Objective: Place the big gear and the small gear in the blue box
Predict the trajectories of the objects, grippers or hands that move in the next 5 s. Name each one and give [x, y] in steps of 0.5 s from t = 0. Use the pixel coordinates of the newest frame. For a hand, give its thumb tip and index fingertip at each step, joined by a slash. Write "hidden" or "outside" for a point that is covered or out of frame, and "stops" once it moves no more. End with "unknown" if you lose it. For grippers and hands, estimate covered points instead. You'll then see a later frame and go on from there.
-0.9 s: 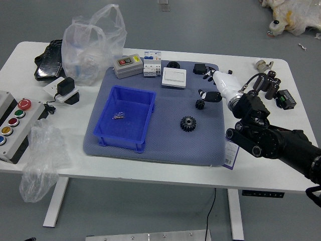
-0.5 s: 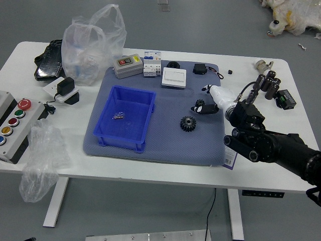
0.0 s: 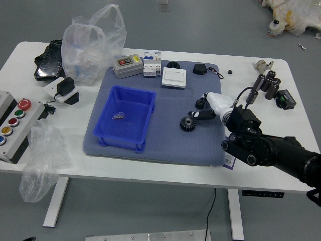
small black gear: [200, 104] [200, 105] [194, 99] [164, 94] [135, 109] [143, 117] stops
big black gear: [188, 124] [188, 124] [188, 124] [188, 124] hidden hidden [188, 124] [188, 124] [188, 123] [187, 120] [165, 101]
right robot hand: [189, 113]/[201, 99] [196, 110]/[200, 101] [191, 103]/[194, 94] [163, 100]/[164, 89] [133, 115]/[132, 98] [140, 116]/[141, 83] [170, 108]/[178, 76] [183, 126]/[188, 95] [180, 132]/[184, 106] [182, 128]/[183, 109] [163, 111]/[162, 91]

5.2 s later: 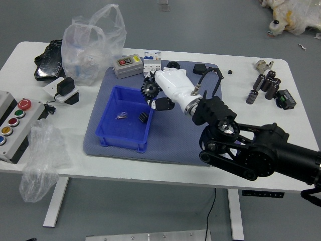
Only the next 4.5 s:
big black gear: [150, 89] [127, 114] [130, 124] [130, 125] [130, 130] stops
right robot hand: [149, 101]/[147, 78] [128, 126]/[121, 103] [133, 134]/[125, 113] [134, 134]/[126, 114] [133, 122]/[124, 102] [167, 90]/[164, 71] [216, 67]/[218, 50] [252, 54]/[255, 46] [260, 56]/[263, 49] [257, 59]/[259, 52]

